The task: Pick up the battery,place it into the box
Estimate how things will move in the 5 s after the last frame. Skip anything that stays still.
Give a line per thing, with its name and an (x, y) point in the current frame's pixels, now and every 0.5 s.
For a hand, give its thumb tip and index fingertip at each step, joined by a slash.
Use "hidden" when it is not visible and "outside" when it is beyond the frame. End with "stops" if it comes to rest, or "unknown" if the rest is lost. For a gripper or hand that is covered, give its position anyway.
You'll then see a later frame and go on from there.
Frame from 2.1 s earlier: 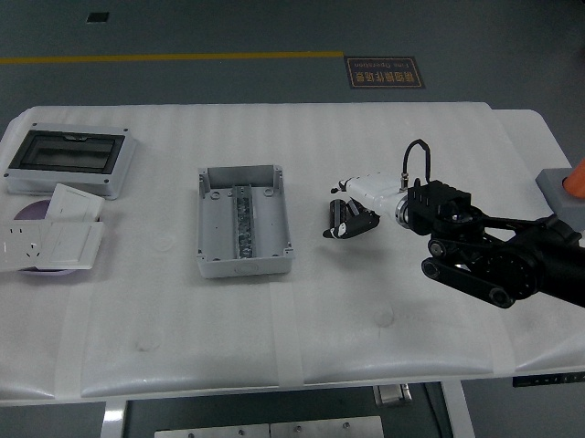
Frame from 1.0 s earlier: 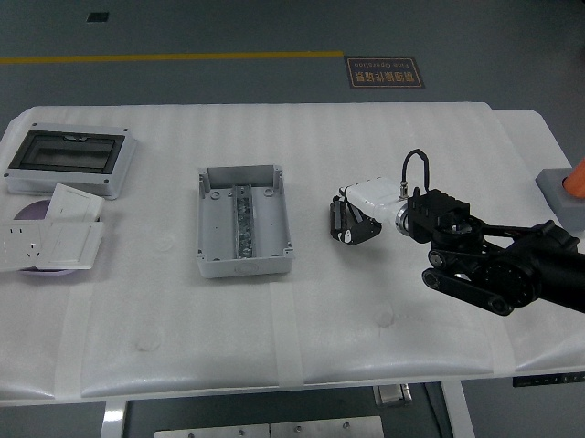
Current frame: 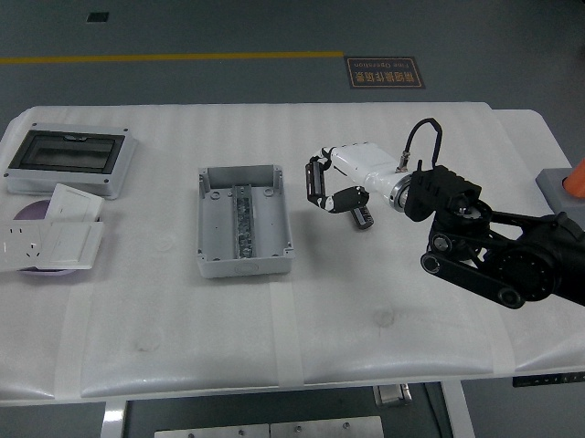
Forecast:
long black battery: (315, 182) (240, 208) (249, 231) (246, 238) stops
white and black robot hand: (310, 198)/(312, 161) (235, 228)/(234, 187) (243, 232)/(250, 182) (301, 222)/(304, 168) (365, 242)/(362, 192) (363, 235)/(361, 188) (362, 226)/(359, 186) (365, 224)/(353, 191) (366, 224)/(350, 195) stops

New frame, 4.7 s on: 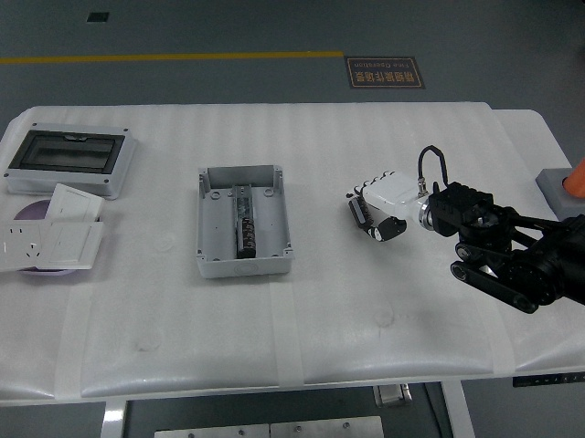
short black battery: (360, 214) (362, 215) (352, 199) (308, 169) (272, 188) (276, 231) stops
white and black robot hand: (364, 225)/(347, 196) (364, 228)/(350, 199) (351, 215)/(341, 183) (305, 188)/(299, 149) (261, 191)/(266, 142) (273, 176)/(294, 109) (337, 128)/(369, 60) (395, 147)/(434, 95) (401, 175)/(437, 131) (372, 177)/(402, 134) (341, 175)/(365, 131)

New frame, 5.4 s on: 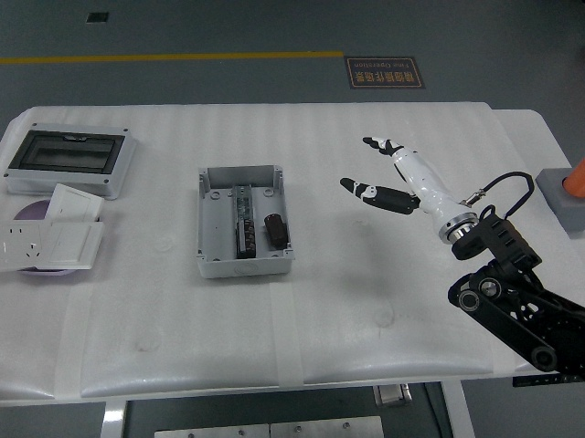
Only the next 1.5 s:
white and black robot hand: (341, 181)/(364, 140) (366, 156)/(392, 118) (386, 147)/(412, 117) (393, 140)/(418, 112)

